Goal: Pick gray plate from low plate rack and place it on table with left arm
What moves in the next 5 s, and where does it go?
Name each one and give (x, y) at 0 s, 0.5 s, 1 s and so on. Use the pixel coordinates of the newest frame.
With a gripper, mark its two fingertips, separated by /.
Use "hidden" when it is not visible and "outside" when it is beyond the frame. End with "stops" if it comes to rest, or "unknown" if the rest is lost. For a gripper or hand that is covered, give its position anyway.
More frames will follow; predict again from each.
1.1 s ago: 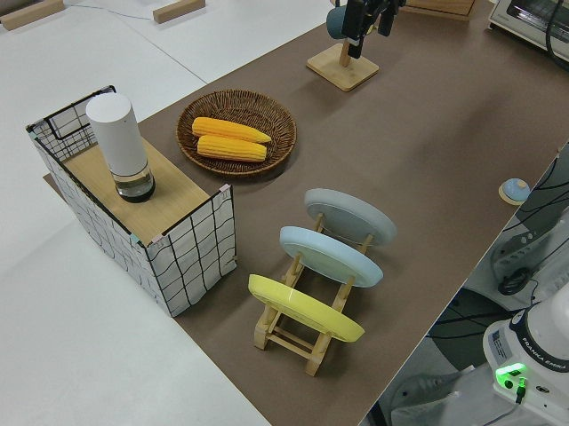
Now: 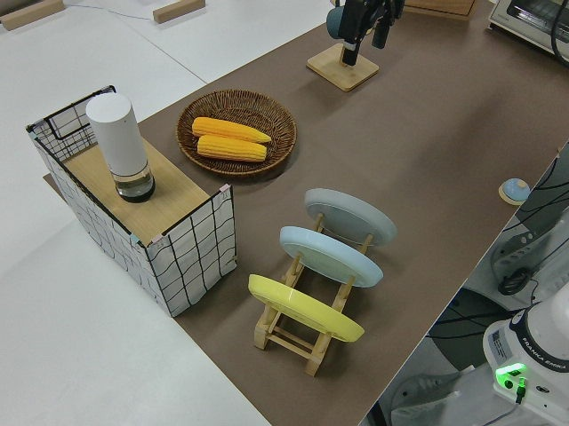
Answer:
gray plate: (350, 217) (350, 217) (350, 217) (350, 217) (350, 217) (350, 217) (351, 216) (348, 205) (344, 187) (355, 164) (372, 138)
black robot gripper: (349, 63)/(378, 46) (341, 110)/(368, 95) (334, 157)/(359, 144) (333, 190)/(355, 171) (334, 220)/(353, 196) (336, 226)/(352, 204) (339, 221)/(347, 210) (338, 206)/(341, 200) (335, 188)/(339, 182) (348, 163)/(351, 158) (366, 136)/(369, 130)

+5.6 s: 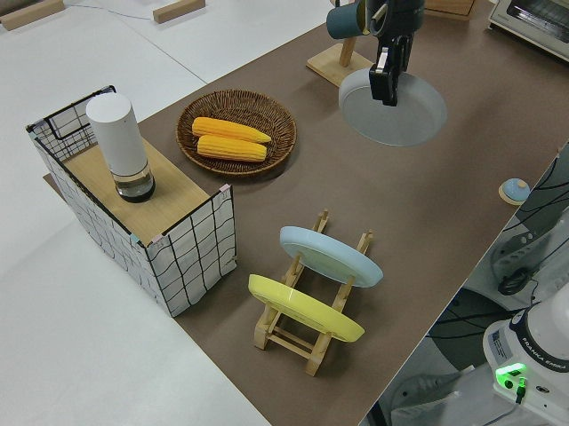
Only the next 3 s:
gray plate: (393, 107) (397, 105) (398, 117) (400, 132) (397, 146) (392, 154) (389, 156)
black robot gripper: (388, 104)/(390, 98) (382, 112)/(386, 106) (384, 125)/(388, 119) (387, 140)/(392, 134) (384, 150)/(394, 130) (374, 146)/(392, 116) (366, 134)/(387, 106)

